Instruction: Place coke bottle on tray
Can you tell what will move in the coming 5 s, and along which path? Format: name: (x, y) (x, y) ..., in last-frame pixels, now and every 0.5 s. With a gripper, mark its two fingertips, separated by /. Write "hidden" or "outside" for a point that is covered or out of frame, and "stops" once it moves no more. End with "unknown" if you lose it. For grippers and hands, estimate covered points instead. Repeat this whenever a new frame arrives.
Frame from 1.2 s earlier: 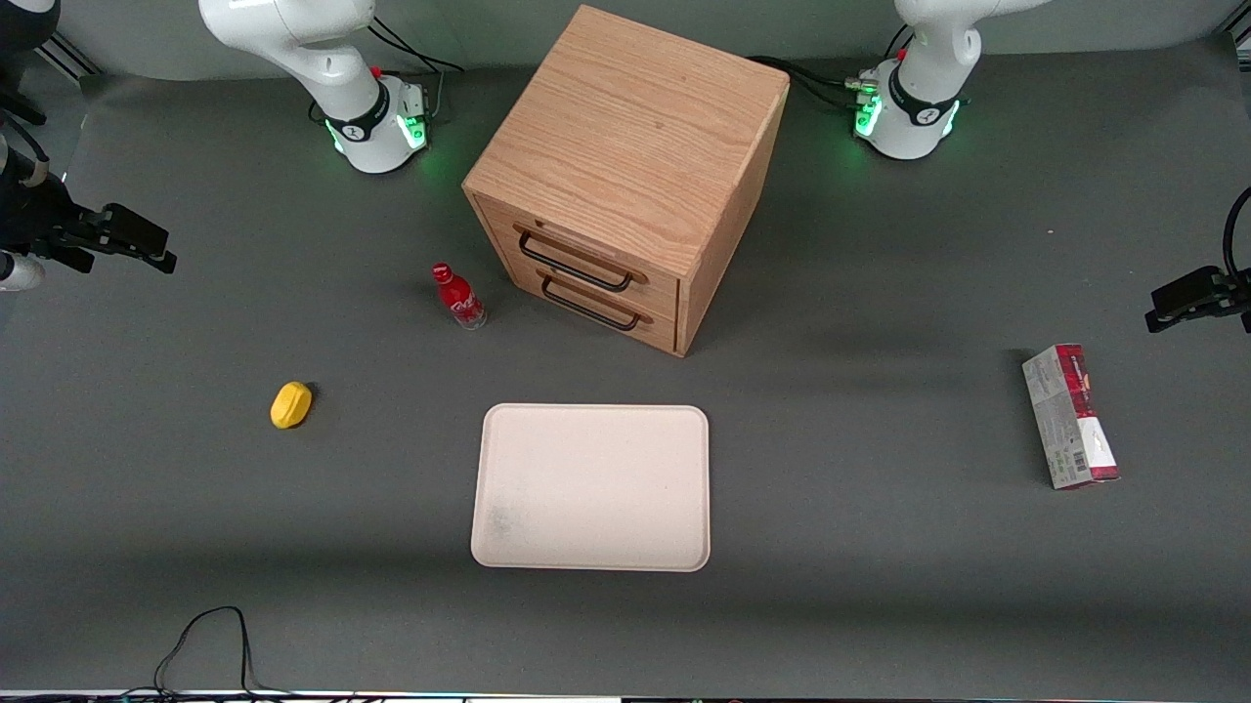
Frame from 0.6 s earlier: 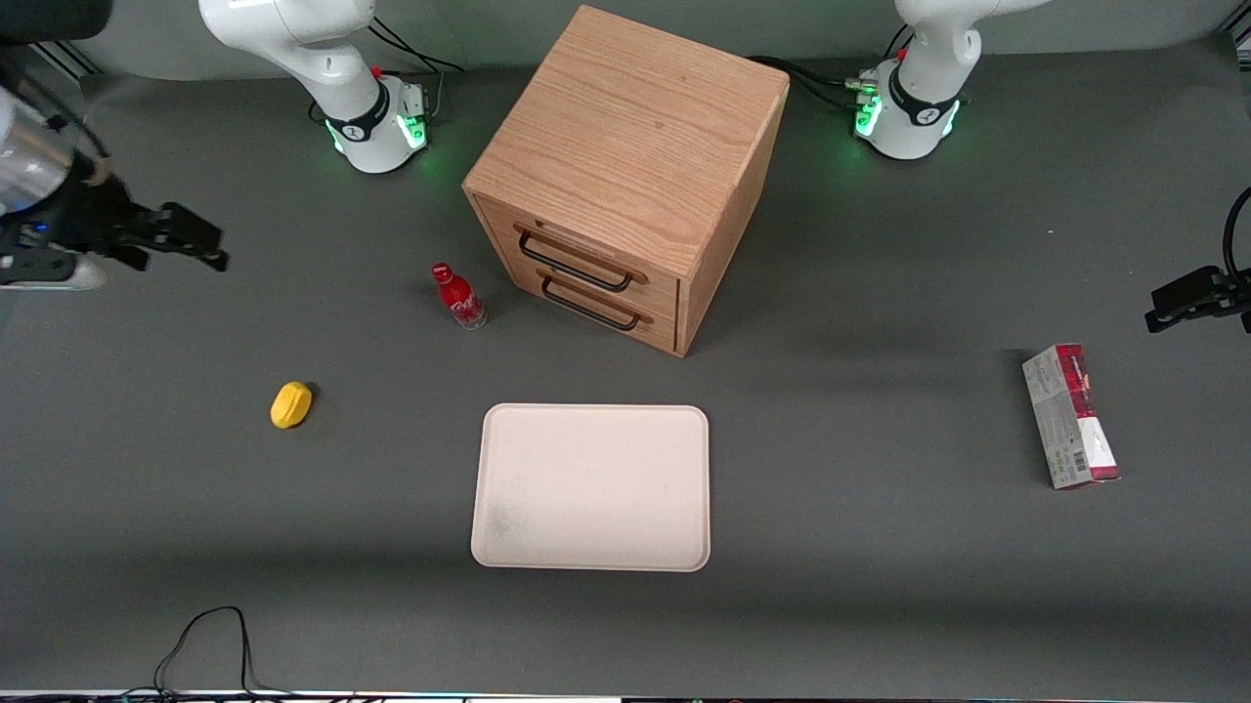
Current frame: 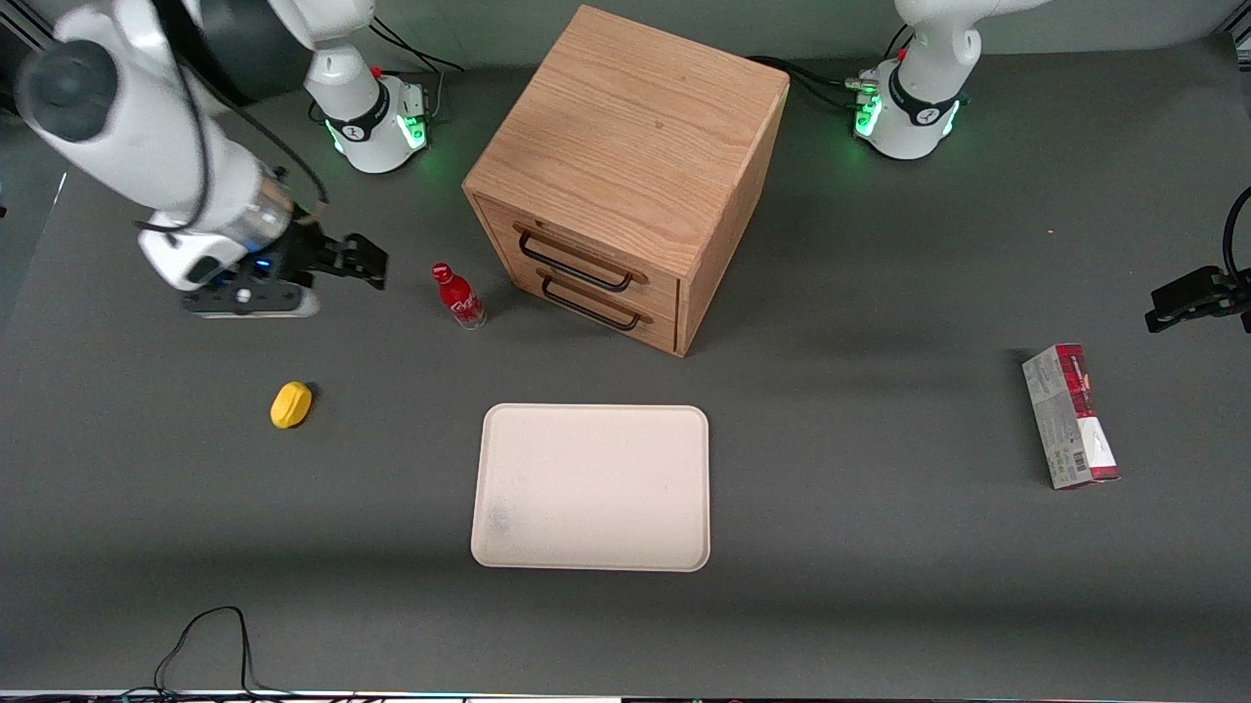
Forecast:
red coke bottle: (457, 297) (457, 297) (457, 297) (457, 297) (457, 297) (456, 302) (443, 320) (393, 326) (355, 350) (399, 444) (465, 500)
gripper: (315, 284)/(382, 283) (391, 291)/(449, 290) (410, 289)/(465, 288) (418, 278)/(471, 277) (420, 276)/(468, 276) (437, 278)/(455, 278) (421, 296)/(440, 297) (358, 289)/(380, 291) (312, 307)/(337, 308) (363, 421)/(388, 420) (436, 478)/(459, 476)

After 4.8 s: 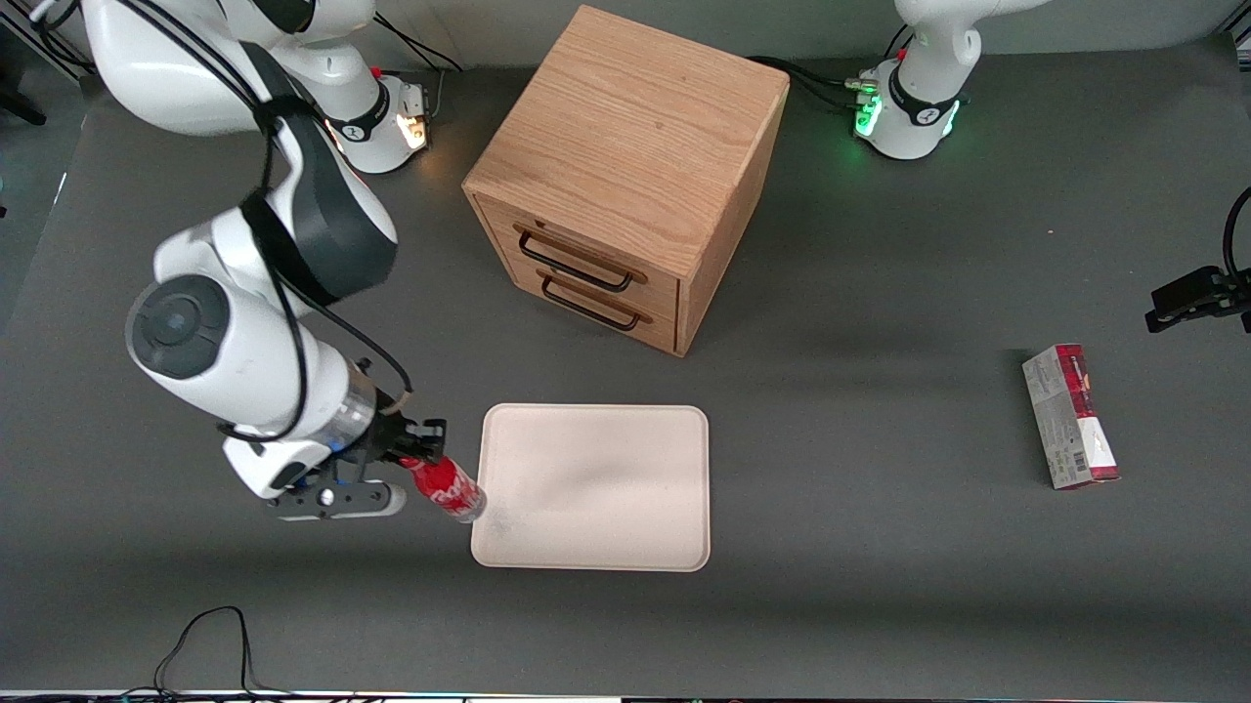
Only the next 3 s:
red coke bottle: (446, 486) (489, 516) (492, 521) (491, 527) (489, 533) stops
gripper: (407, 457)/(431, 456) (460, 493)/(481, 491) (468, 501)/(489, 499) (463, 504)/(489, 501) (446, 504)/(505, 502) (436, 503)/(497, 508) (324, 443)/(394, 446)

